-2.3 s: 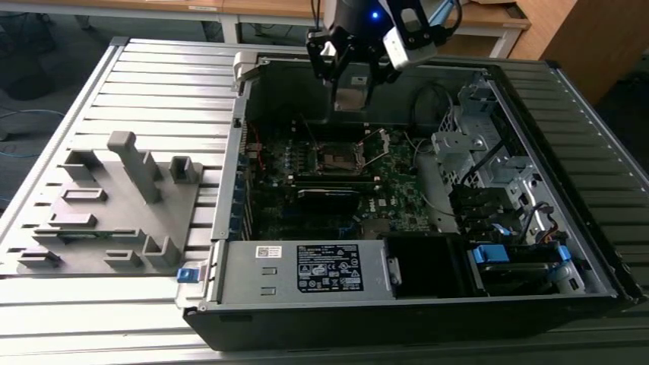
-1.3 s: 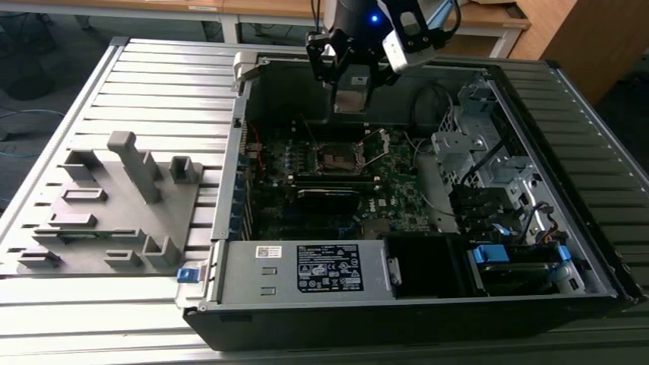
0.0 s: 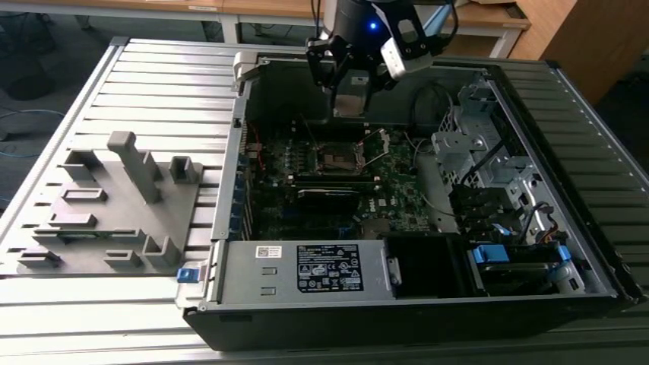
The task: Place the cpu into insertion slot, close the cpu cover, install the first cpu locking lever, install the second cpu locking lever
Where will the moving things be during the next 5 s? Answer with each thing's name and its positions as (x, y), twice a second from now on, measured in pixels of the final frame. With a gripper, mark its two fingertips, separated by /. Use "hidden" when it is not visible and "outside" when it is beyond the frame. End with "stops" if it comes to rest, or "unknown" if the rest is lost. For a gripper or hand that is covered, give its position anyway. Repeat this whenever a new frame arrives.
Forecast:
square silver CPU: (349, 105) (348, 108) (348, 111) (347, 115) (347, 115) (347, 116) (347, 119) (346, 120) stops
gripper: (364, 107)/(336, 107) (363, 110)/(336, 110) (363, 113)/(335, 113) (362, 116)/(335, 116) (362, 116)/(335, 116) (362, 117)/(335, 117) (362, 119)/(335, 119) (361, 122)/(334, 122) stops

